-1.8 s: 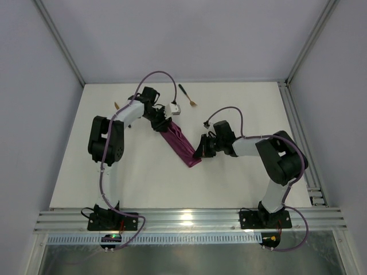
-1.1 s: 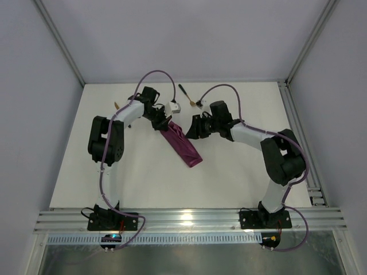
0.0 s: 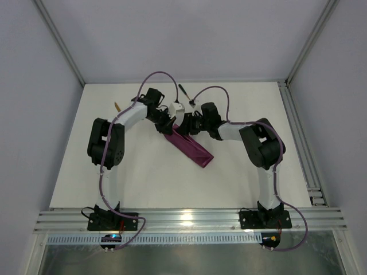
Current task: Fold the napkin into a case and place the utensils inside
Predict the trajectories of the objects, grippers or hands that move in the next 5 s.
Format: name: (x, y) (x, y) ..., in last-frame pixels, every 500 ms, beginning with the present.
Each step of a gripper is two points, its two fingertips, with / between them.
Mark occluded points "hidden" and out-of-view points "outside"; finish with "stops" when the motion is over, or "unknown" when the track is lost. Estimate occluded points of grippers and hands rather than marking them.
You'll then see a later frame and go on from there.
purple napkin: (189, 146) (189, 147) (189, 147) (189, 148) (190, 150) (190, 154) (190, 157) (189, 155) (189, 154) stops
robot's left gripper: (172, 135)/(172, 135) (172, 136)/(172, 136) (172, 135)/(173, 136) (172, 131)/(175, 134) (173, 127)/(175, 130) (173, 133)/(176, 137) (171, 135)/(174, 140) (163, 127)/(168, 133) (170, 131)/(172, 135) (175, 135)/(175, 135) (178, 133)/(178, 133)
robot's right gripper: (176, 132)/(181, 132) (178, 132)/(183, 130) (175, 137)/(178, 136) (178, 137)/(178, 137) (179, 142)/(179, 142) (179, 146)/(179, 146) (179, 148)/(179, 148) (179, 142)/(179, 142) (179, 141)/(179, 141) (178, 140)/(180, 140) (179, 136)/(187, 135)

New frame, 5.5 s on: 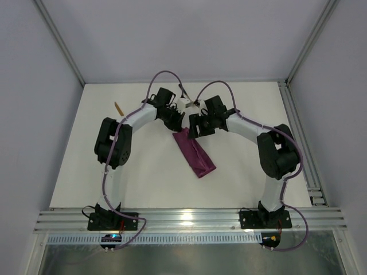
robot's left gripper: (181, 132)/(181, 132) (184, 132)/(184, 132) (186, 131)/(186, 131) (185, 128)/(189, 131) (187, 130)/(189, 142) (197, 150)/(191, 164) (197, 155)/(193, 160) (195, 160)/(195, 160) (187, 161)/(187, 161) (186, 152)/(186, 152) (185, 154)/(185, 154)
robot's right gripper: (189, 139)/(199, 136) (195, 154)/(205, 152) (202, 153)/(204, 152) (204, 152)/(204, 152) (203, 151)/(203, 151) (203, 151)/(203, 151) (203, 151)/(203, 151) (200, 149)/(206, 150) (215, 130)/(229, 127) (220, 133)/(232, 124) (198, 165)/(212, 151)

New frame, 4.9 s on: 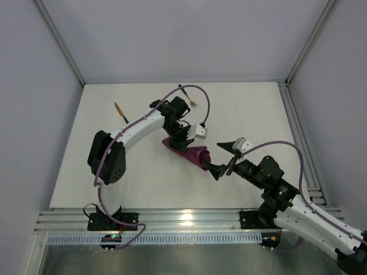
purple napkin: (188, 153) (188, 154) (188, 154) (187, 154) (185, 156) (183, 156) (180, 154) (177, 152) (172, 148) (162, 150) (148, 154)
robot's left gripper: (185, 153)/(185, 153) (184, 154)/(184, 154) (184, 155)/(184, 155) (184, 156)/(184, 156) (182, 160)/(182, 160) (182, 161)/(182, 161) (182, 157)/(181, 160) (169, 137)/(170, 141) (142, 134)/(145, 137) (134, 139)/(138, 142) (125, 138)/(129, 140)
robot's right gripper: (203, 161)/(216, 144) (197, 181)/(212, 169) (200, 182)/(215, 172) (192, 171)/(207, 160) (189, 165)/(202, 152) (188, 162)/(192, 157) (189, 158)/(189, 158) (184, 155)/(184, 154) (176, 150)/(176, 150) (167, 150)/(168, 150) (152, 151)/(152, 151)

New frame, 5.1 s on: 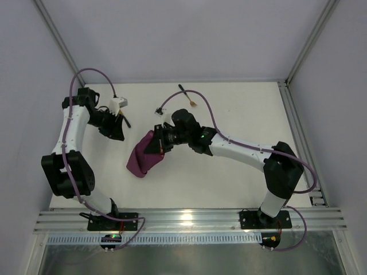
purple napkin: (144, 155) (139, 161) (161, 155) (164, 157) (166, 155) (166, 152) (164, 150) (161, 149) stops
robot's left gripper: (121, 137)/(124, 139) (116, 132)/(119, 134) (136, 142)/(139, 145) (143, 145)/(148, 151) (151, 156)/(155, 163) (158, 165)/(158, 166) (151, 162)/(151, 163) (148, 160)/(148, 161) (145, 159)/(147, 163) (139, 151)/(145, 157) (143, 161)/(145, 163)
robot's right gripper: (145, 153)/(145, 153) (146, 153)/(146, 153) (174, 151)/(174, 151) (178, 152)/(178, 152) (177, 149)/(177, 149) (176, 144)/(176, 144) (170, 148)/(170, 148) (170, 147)/(171, 147) (183, 142)/(189, 142) (188, 137)/(195, 136) (180, 138)/(180, 138)

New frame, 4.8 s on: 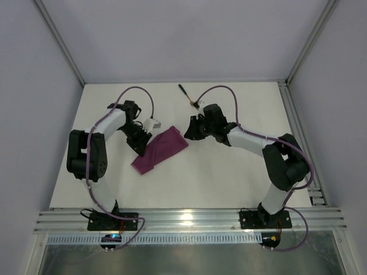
gold knife with dark handle: (123, 115) (123, 115) (123, 115) (123, 115) (123, 115) (125, 114) (156, 110) (176, 126) (171, 135) stops
robot's left gripper: (142, 154)/(144, 156) (143, 160)/(146, 163) (104, 95)/(125, 99) (114, 112)/(132, 111) (121, 122)/(133, 121) (127, 121)/(127, 121) (150, 120)/(150, 120) (169, 136)/(169, 136) (160, 145)/(160, 145) (156, 142)/(156, 142) (158, 142)/(158, 142)
robot's right gripper: (185, 137)/(186, 136) (180, 145)/(181, 145) (180, 122)/(183, 121) (185, 125)/(188, 124) (189, 135)/(193, 134) (191, 134)/(194, 133) (197, 135)/(200, 135) (205, 134)/(209, 134) (198, 132)/(203, 132) (189, 128)/(194, 130) (183, 125)/(188, 127)

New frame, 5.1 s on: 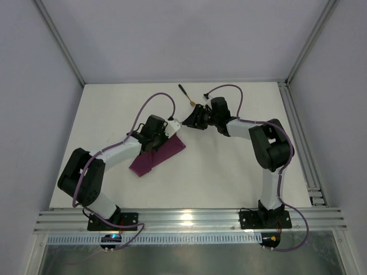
gold knife with dark handle: (169, 134) (170, 135) (171, 135) (167, 138) (162, 141) (159, 145) (160, 147) stops
robot's left gripper: (159, 141)/(159, 141) (161, 142)/(161, 142) (161, 142)/(163, 145) (154, 137)/(158, 142) (126, 166)/(129, 169) (129, 168)/(131, 170) (129, 168)/(131, 170) (127, 164)/(131, 167) (125, 158)/(130, 162) stops
robot's right gripper: (183, 124)/(187, 125) (182, 125)/(184, 126) (182, 124)/(182, 124) (181, 125)/(181, 125) (175, 129)/(175, 129) (164, 133)/(164, 133) (164, 136)/(164, 136) (164, 128)/(174, 128) (190, 85)/(201, 86) (196, 103)/(201, 109) (192, 105)/(195, 109)

